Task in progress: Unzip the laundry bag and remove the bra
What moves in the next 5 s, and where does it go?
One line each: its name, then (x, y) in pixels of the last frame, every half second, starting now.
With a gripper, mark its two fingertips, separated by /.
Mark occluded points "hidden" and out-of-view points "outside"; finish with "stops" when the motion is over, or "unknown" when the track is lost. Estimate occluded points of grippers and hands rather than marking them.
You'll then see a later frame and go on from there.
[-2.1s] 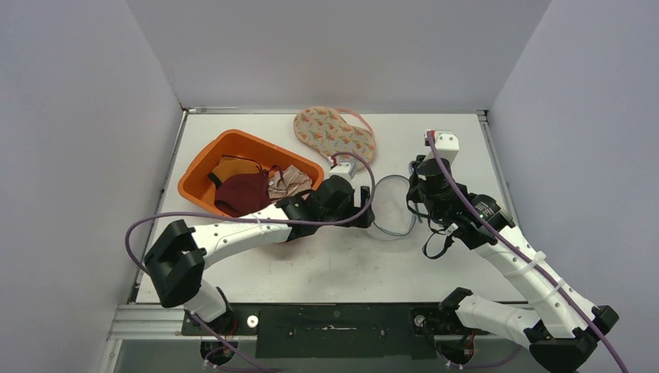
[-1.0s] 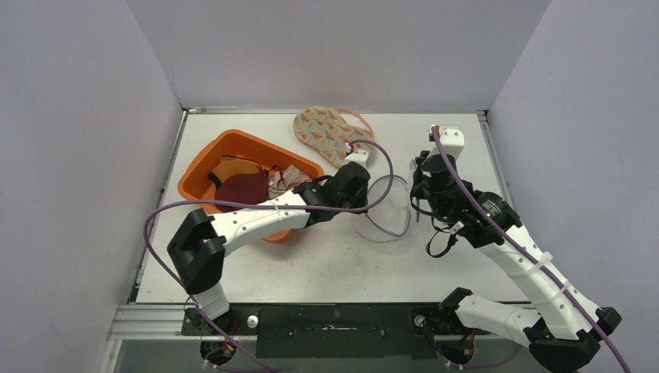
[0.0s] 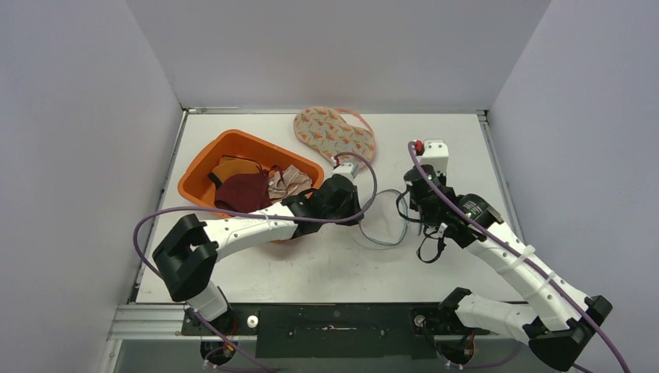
round white mesh laundry bag: (383, 218) (378, 218) (373, 218) stops
robot's left gripper: (363, 215)/(363, 215) (356, 218)/(357, 218) (348, 218)/(351, 218) (341, 219)/(346, 219) (330, 222)/(340, 222) (324, 217)/(342, 215) (343, 200)/(370, 196) (341, 213)/(370, 212) (349, 212)/(371, 211) (349, 211)/(371, 209) (358, 210)/(374, 208)
robot's right gripper: (420, 189)/(420, 189) (391, 200)/(391, 200) (369, 206)/(369, 206) (351, 207)/(353, 207) (340, 211)/(356, 212) (343, 204)/(367, 205) (374, 208)/(400, 212) (394, 208)/(419, 215) (394, 216)/(418, 224) stops

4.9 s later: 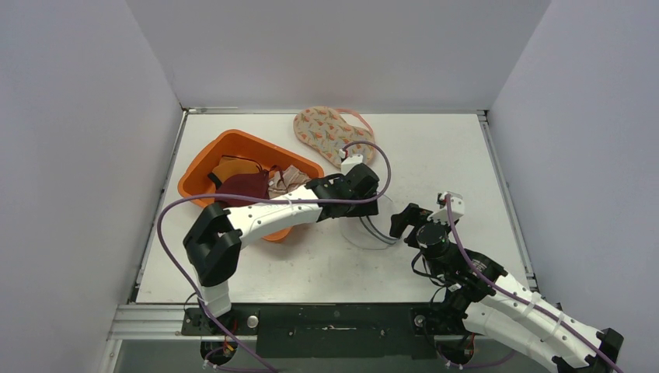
round white mesh laundry bag: (371, 222) (374, 223) (356, 225) (352, 224) (351, 224) (350, 221) (363, 219) (364, 227) (355, 229) stops
robot's left gripper: (358, 209)/(374, 208) (363, 217)/(363, 217) (336, 224)/(336, 224) (333, 219)/(333, 219) (333, 220)/(333, 220) (332, 222)/(332, 222) (351, 224)/(351, 224) (340, 232)/(340, 232) (333, 232)/(333, 232) stops
robot's right gripper: (394, 217)/(418, 224) (393, 217)/(417, 224) (385, 219)/(408, 226) (376, 231)/(391, 238) (369, 226)/(377, 232) (372, 221)/(373, 221) (396, 214)/(397, 215) (385, 232)/(386, 232) (377, 228)/(390, 229) (358, 228)/(359, 228) (356, 233)/(356, 233)

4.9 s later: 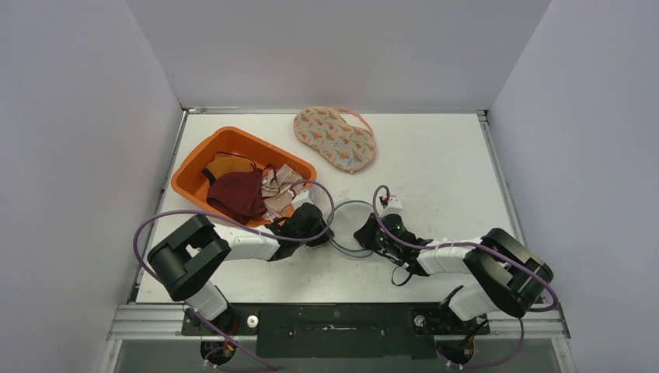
round white mesh laundry bag: (353, 229) (353, 225) (352, 224) (351, 223) (352, 223) (353, 223) (360, 218) (424, 196) (460, 191) (470, 190) (471, 190)
robot's left gripper: (332, 234)/(332, 234) (332, 234)/(338, 232) (342, 220)/(342, 220) (333, 225)/(333, 225) (333, 225)/(333, 225) (334, 225)/(334, 225) (336, 226)/(338, 226) (316, 212)/(325, 210) (297, 227)/(306, 226) (297, 231)/(305, 229) (287, 231)/(306, 227)
robot's right gripper: (356, 233)/(356, 233) (354, 229)/(354, 229) (353, 229)/(353, 229) (354, 225)/(369, 226) (368, 230)/(386, 235) (364, 230)/(368, 232) (372, 225)/(372, 226) (432, 202)/(433, 203) (466, 205)/(467, 206) (465, 191)/(476, 215) (407, 149)/(430, 164)

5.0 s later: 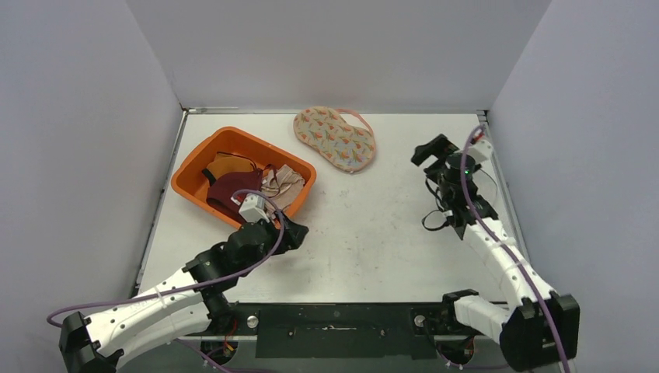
beige patterned laundry bag with pink trim: (336, 139) (336, 139) (340, 138) (345, 138) (353, 136) (359, 167) (364, 200) (362, 206) (360, 212) stops
robot's left gripper: (289, 231)/(306, 228) (270, 225)/(292, 220) (264, 227)/(286, 220) (260, 229)/(283, 222) (254, 227)/(278, 219) (276, 223)/(299, 219) (307, 237)/(328, 231) (323, 251)/(347, 246) (331, 253)/(356, 249) (330, 253)/(356, 253) (325, 259)/(350, 258)
robot's right gripper: (418, 148)/(440, 165) (362, 161)/(383, 171) (359, 149)/(372, 162) (361, 156)/(362, 158) (372, 140)/(373, 141) (390, 170)/(391, 170) (391, 215)/(392, 215) (389, 225)/(389, 226) (387, 229)/(397, 236) (386, 236)/(405, 245) (385, 241)/(402, 253)

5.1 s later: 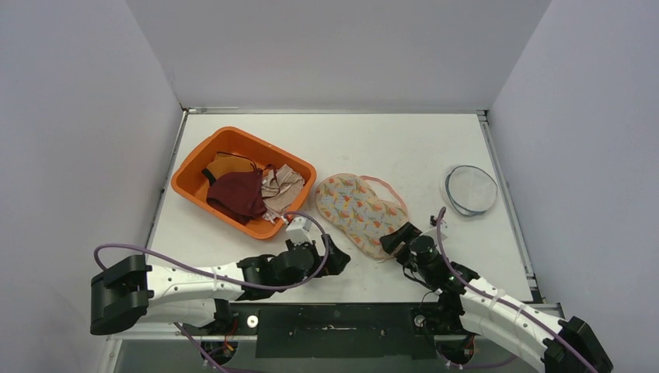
robot's left gripper: (325, 258)/(349, 257) (329, 247)/(347, 241) (334, 233)/(353, 231) (338, 239)/(354, 231) (346, 243)/(355, 225) (349, 236)/(361, 216) (323, 224)/(350, 237) (324, 232)/(347, 256) (334, 256)/(348, 242) (355, 245)/(360, 222) (357, 236)/(359, 230)
robot's right gripper: (382, 239)/(395, 249) (381, 228)/(381, 229) (385, 219)/(385, 219) (384, 215)/(384, 216) (381, 217)/(381, 218) (380, 224)/(380, 224) (381, 224)/(381, 225) (379, 226)/(380, 226) (382, 224)/(382, 224) (385, 226)/(385, 227) (382, 231)/(383, 231)

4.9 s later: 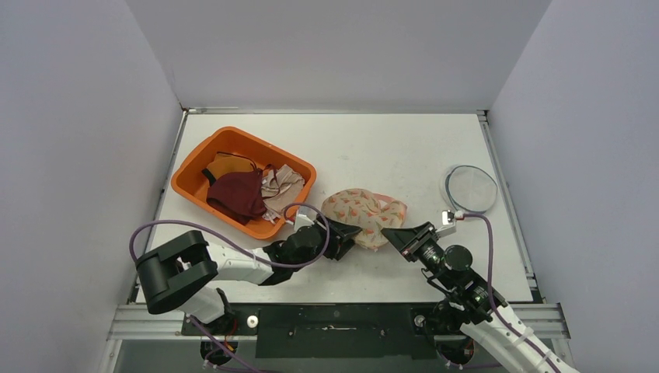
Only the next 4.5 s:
beige patterned laundry bag with pink trim: (364, 217) (361, 215) (357, 215) (368, 188) (328, 174) (311, 170) (312, 173) (315, 175) (317, 176) (320, 178)
robot's left gripper: (357, 238)/(360, 229) (354, 223)/(354, 223) (348, 212)/(348, 212) (361, 181)/(361, 181) (340, 169)/(340, 169) (336, 174)/(336, 174) stops
robot's right gripper: (382, 230)/(383, 231) (379, 225)/(389, 232) (386, 228)/(403, 225) (399, 222)/(414, 213) (383, 230)/(394, 220) (372, 219)/(378, 213) (353, 224)/(360, 219) (354, 214)/(360, 210) (356, 210)/(360, 208) (357, 208)/(359, 207)

